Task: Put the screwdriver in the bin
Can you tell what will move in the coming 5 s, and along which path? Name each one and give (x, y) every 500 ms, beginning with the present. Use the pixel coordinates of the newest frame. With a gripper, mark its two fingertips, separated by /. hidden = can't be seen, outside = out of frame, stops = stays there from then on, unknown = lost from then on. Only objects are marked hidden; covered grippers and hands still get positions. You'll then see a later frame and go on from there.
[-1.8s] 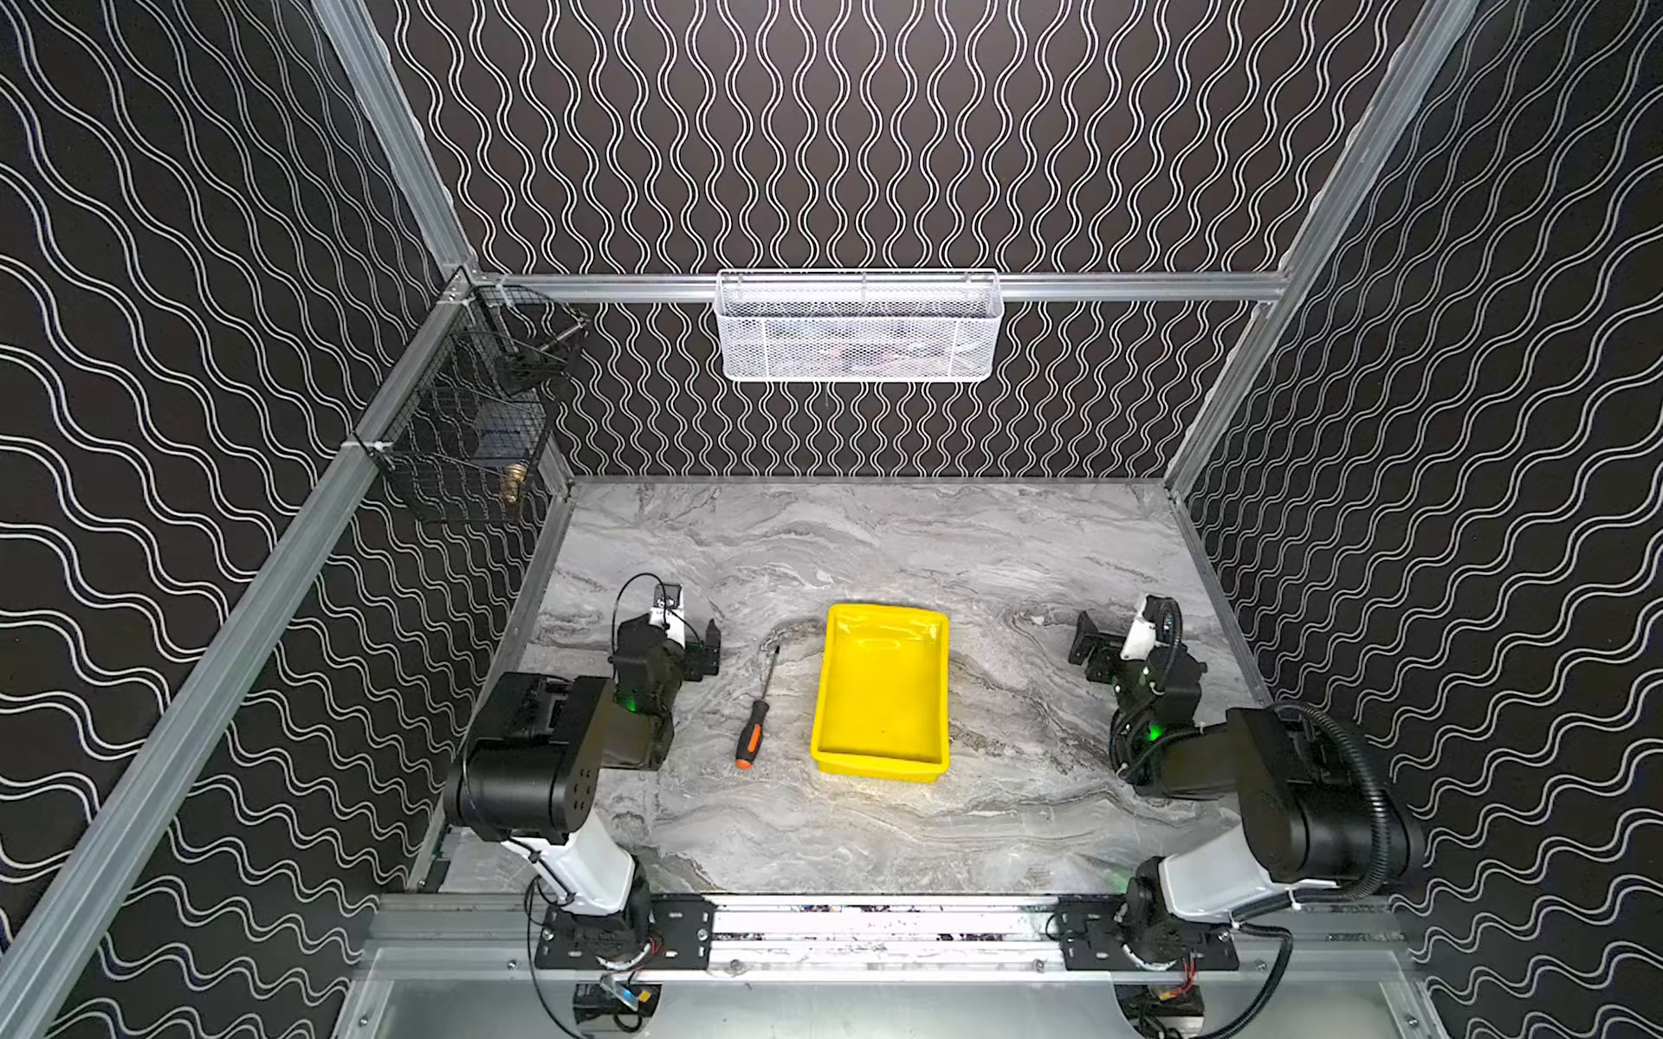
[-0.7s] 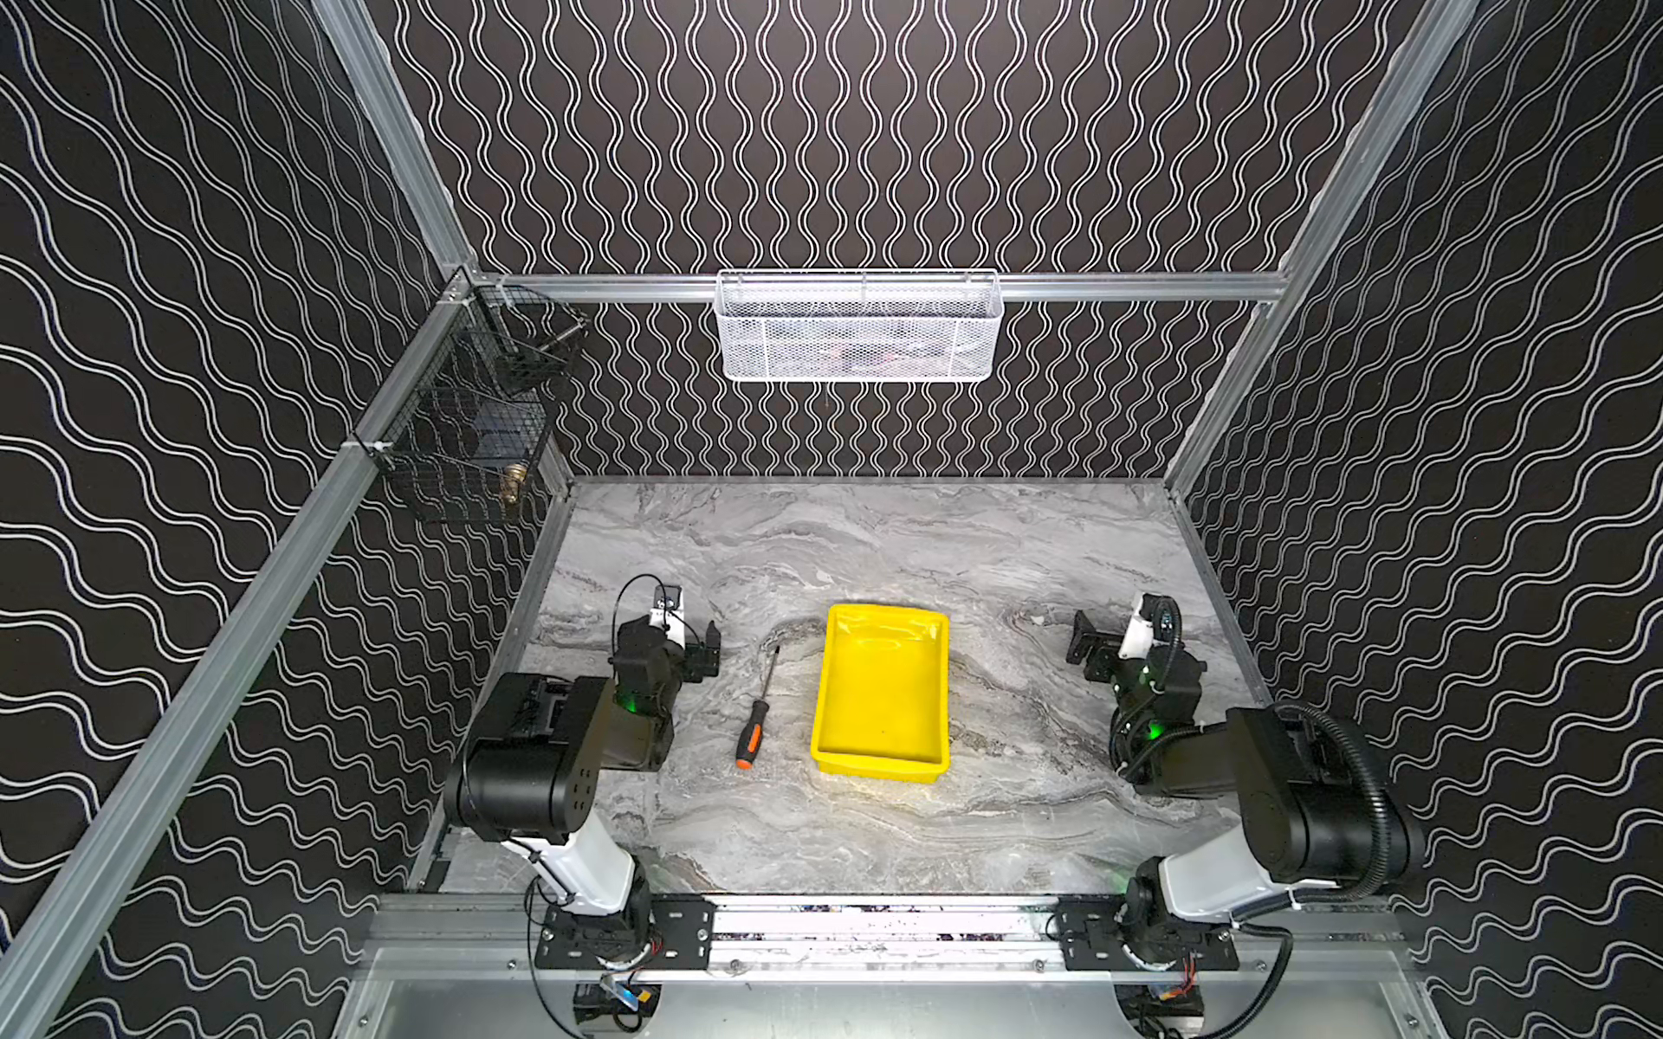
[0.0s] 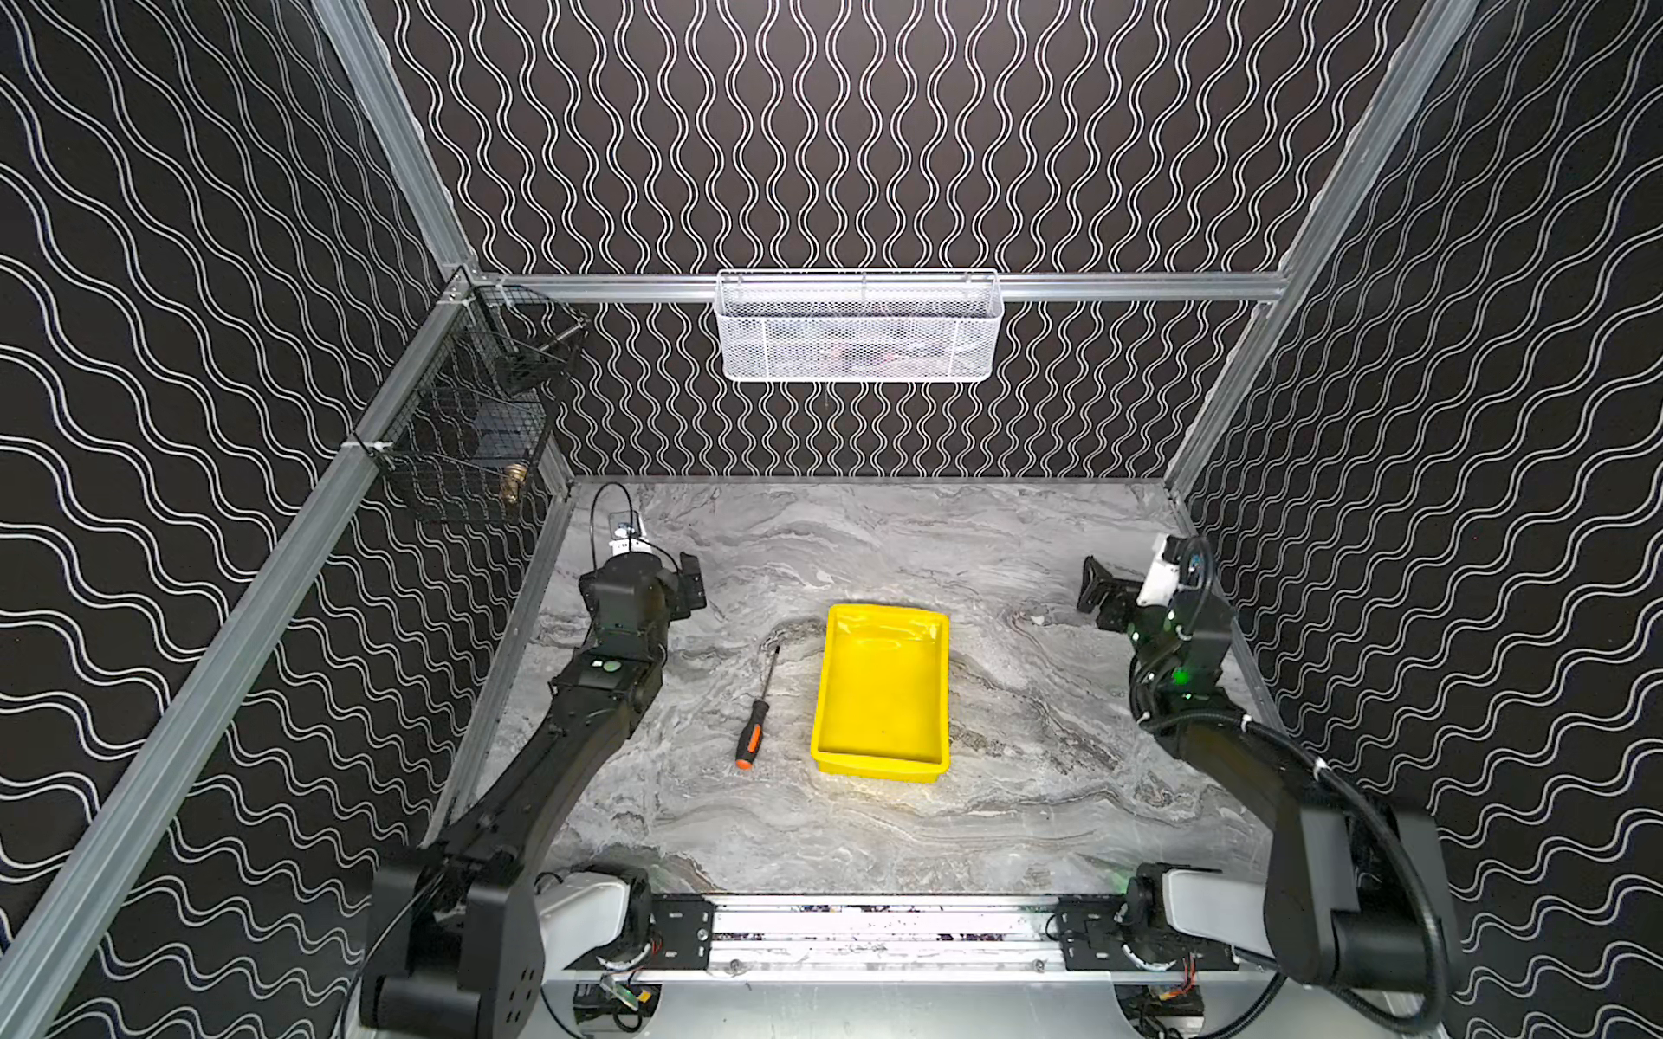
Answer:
screwdriver with black and orange handle: (759, 709) (759, 709) (759, 709) (759, 709) (759, 709) (759, 709) (758, 710) (756, 705) (764, 682) (823, 659) (872, 670)
left gripper: (611, 556)/(691, 553) (665, 608)/(735, 608) (720, 675)/(774, 675) (727, 691)/(777, 693) (733, 706)/(779, 710) (734, 719)/(775, 724) (741, 725)/(767, 730) (743, 717)/(764, 722) (751, 692)/(772, 698) (808, 669)/(829, 676) (855, 680)/(874, 690)
right gripper: (1086, 556)/(1161, 558) (1060, 548)/(1117, 545) (1039, 600)/(1081, 590) (1032, 604)/(1075, 593) stops

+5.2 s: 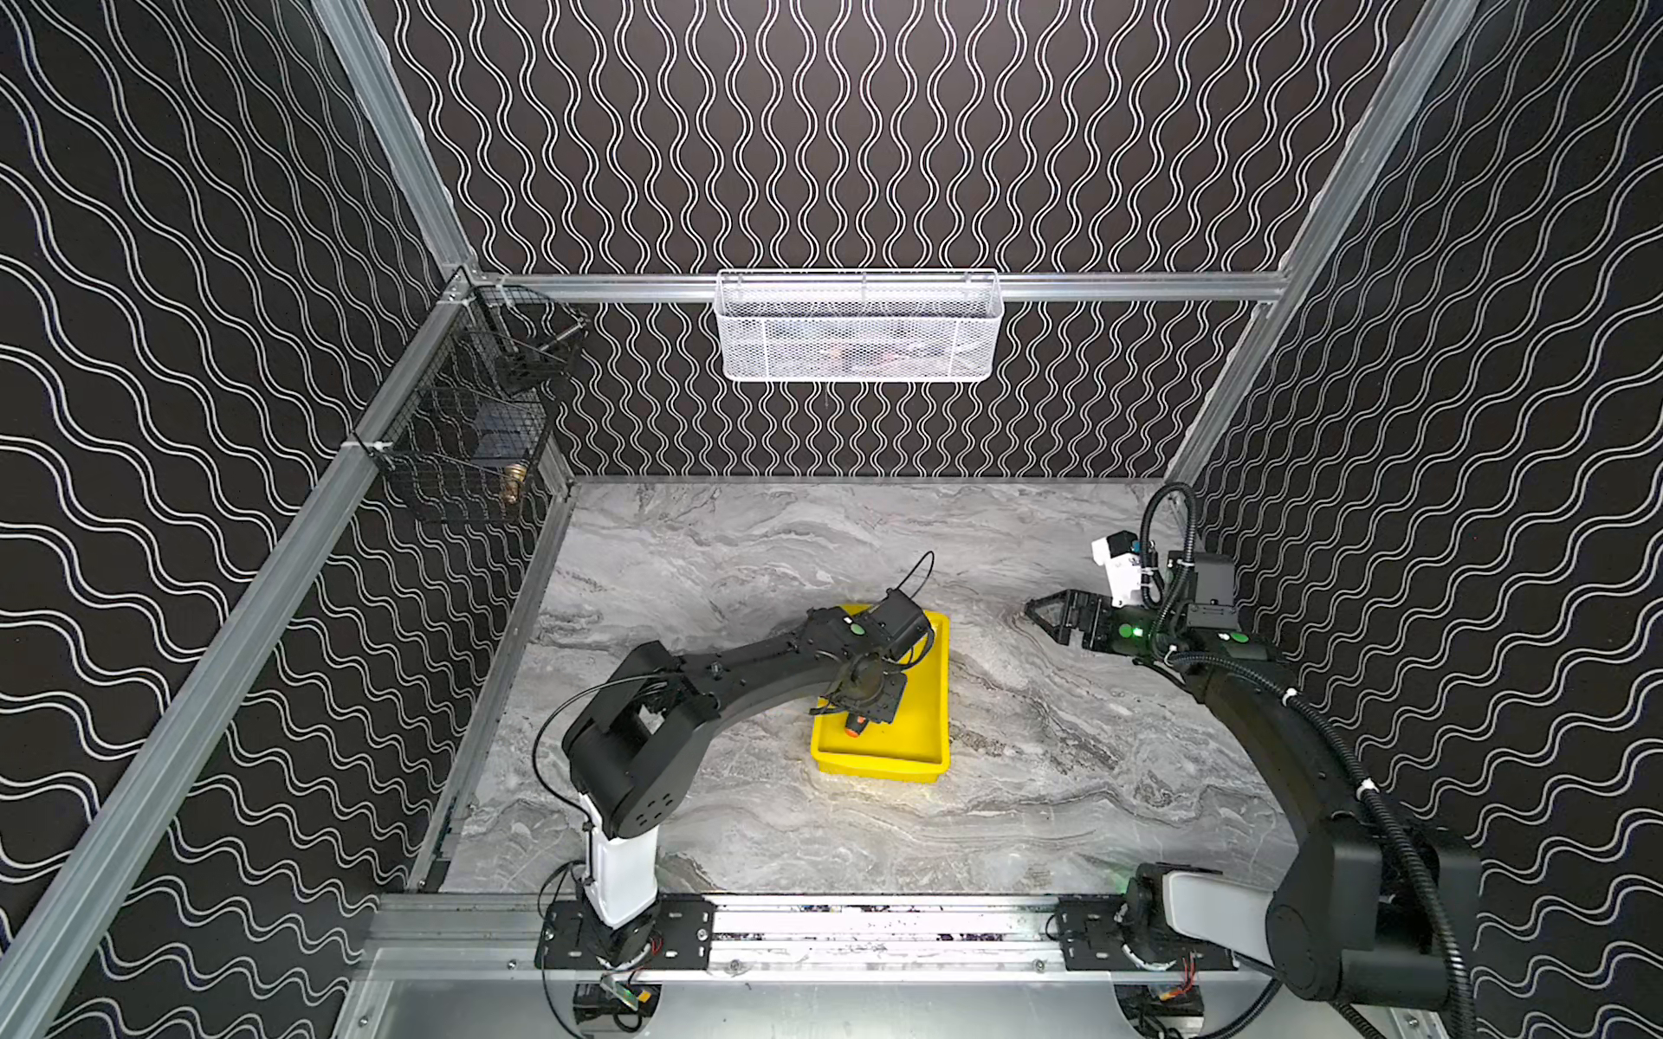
left gripper: (865, 691)/(883, 701) (870, 701)/(891, 711) (869, 695)/(901, 708) (877, 661)/(923, 679) (808, 581)/(868, 593) (673, 576)/(753, 578) (616, 607)/(704, 605) (613, 620)/(697, 617) (617, 619)/(699, 619) (622, 625)/(701, 625) (630, 621)/(706, 619)
right gripper: (1024, 608)/(1068, 595) (1024, 608)/(1068, 595) (1024, 607)/(1068, 594) (1026, 603)/(1070, 590) (1080, 556)/(1141, 563) (1134, 574)/(1200, 598) (1118, 598)/(1194, 614) (1101, 605)/(1179, 614) (1100, 612)/(1178, 621) (1088, 621)/(1164, 625) (1078, 614)/(1153, 616)

